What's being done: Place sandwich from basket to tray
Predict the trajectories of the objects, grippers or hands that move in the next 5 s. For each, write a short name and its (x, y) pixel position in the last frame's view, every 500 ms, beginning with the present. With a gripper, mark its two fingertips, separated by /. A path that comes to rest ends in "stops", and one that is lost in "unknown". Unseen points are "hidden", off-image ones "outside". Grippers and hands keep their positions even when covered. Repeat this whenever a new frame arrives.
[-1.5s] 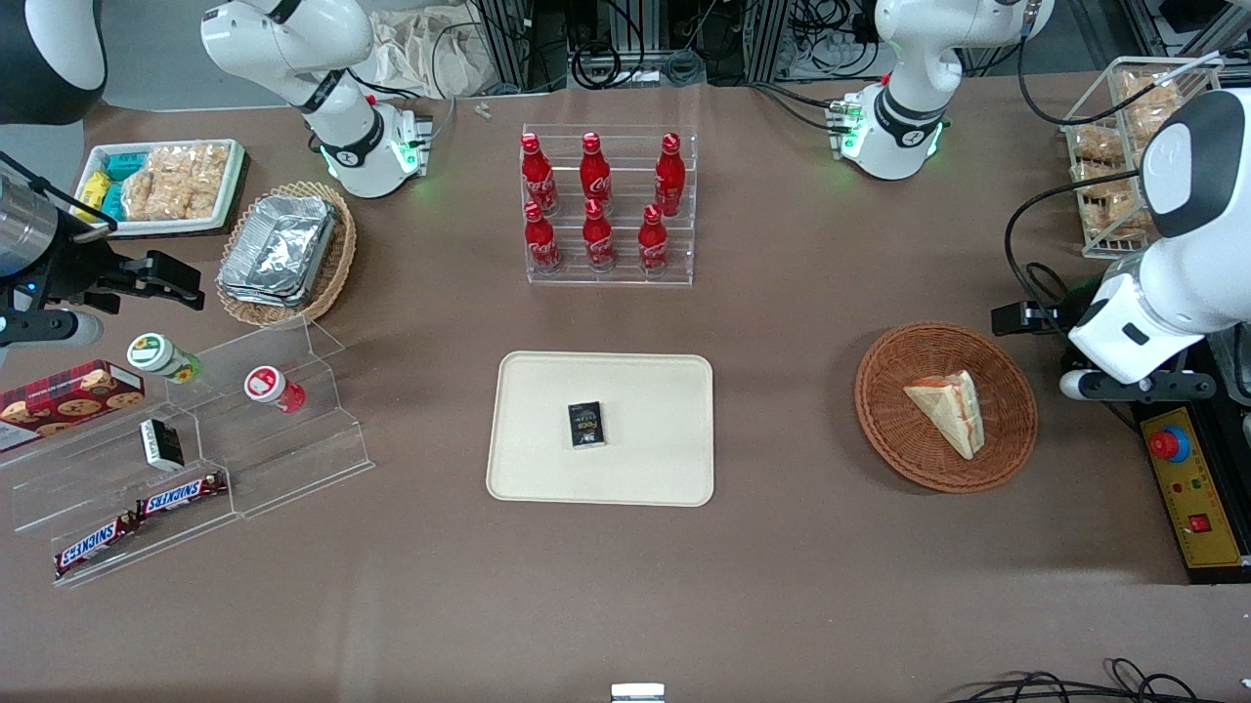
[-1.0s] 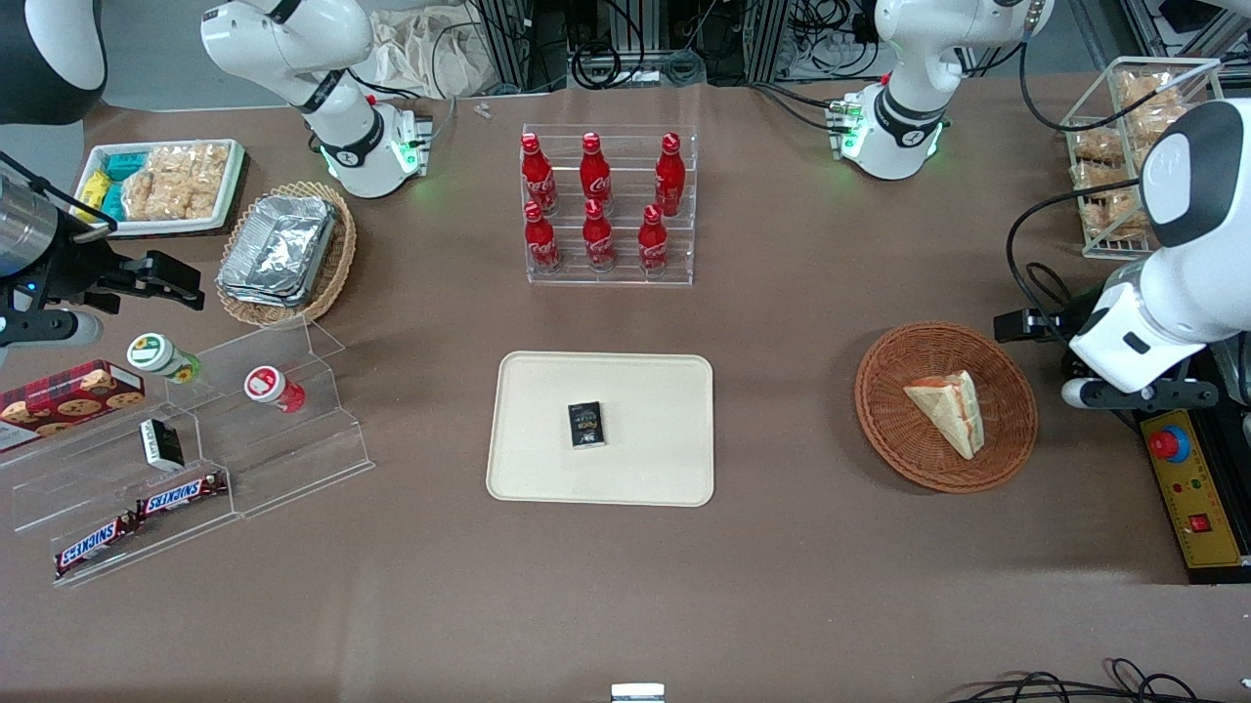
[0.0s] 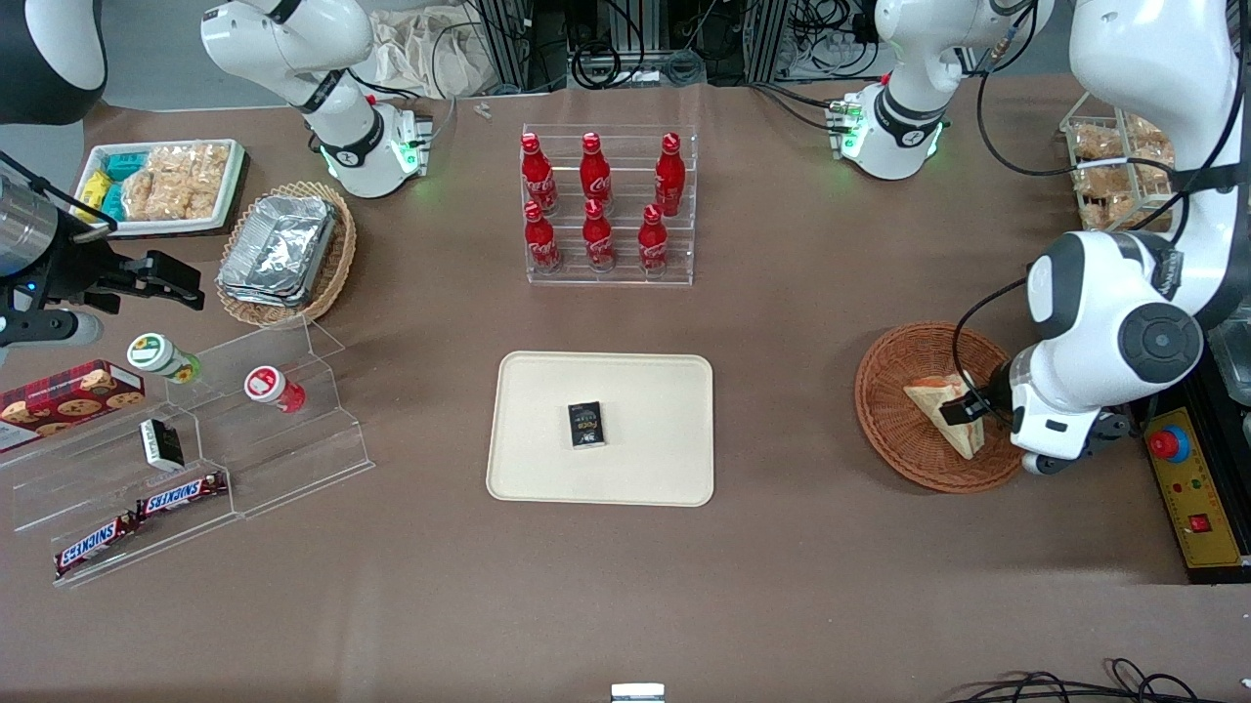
triangular wrapped sandwich: (950, 410) (950, 410) (950, 410) (950, 410) (946, 414) (913, 400) (859, 373) (825, 355) hidden hidden hidden
gripper: (956, 420)/(1007, 391) (948, 429)/(993, 396) (938, 426)/(981, 393) (935, 423)/(977, 391) (937, 424)/(961, 406) (953, 432)/(968, 419) (946, 395)/(958, 387) (767, 360)/(780, 358) (696, 400)/(708, 399) (682, 415)/(695, 415) (674, 414)/(723, 411)

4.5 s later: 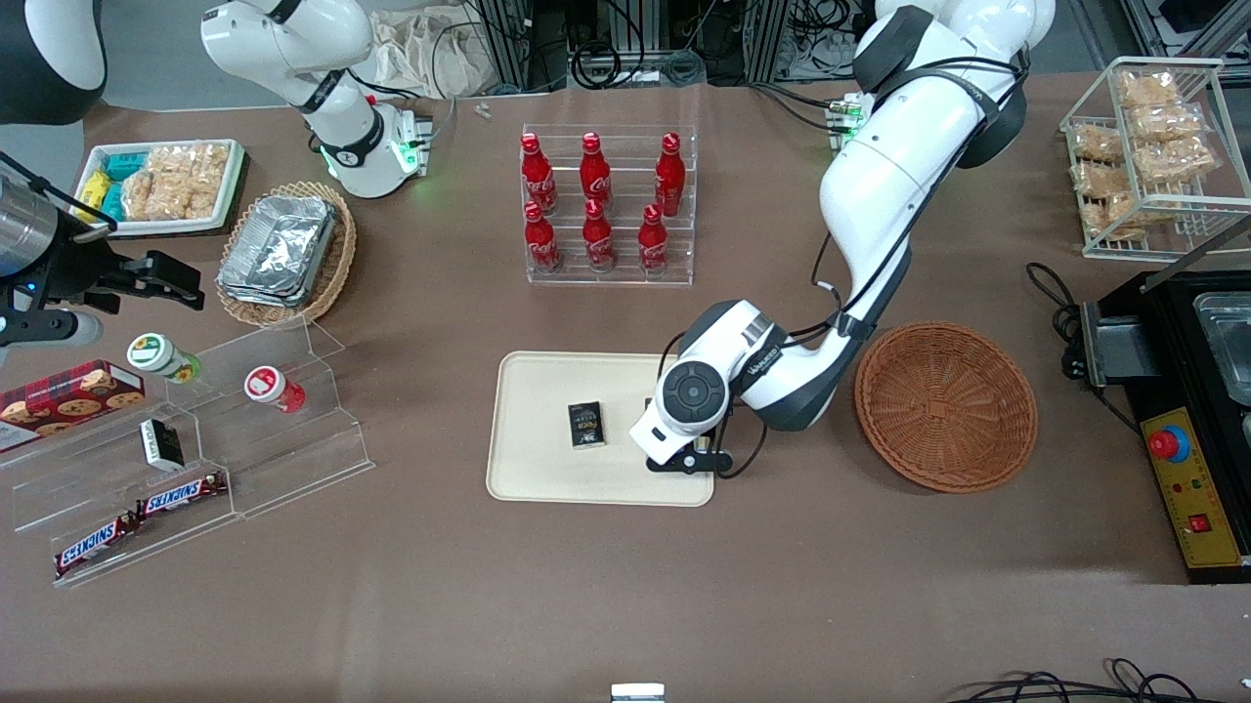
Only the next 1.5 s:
gripper: (682, 415)/(695, 415) (674, 414)/(723, 412) (748, 396)/(812, 383) (880, 344)/(954, 329)

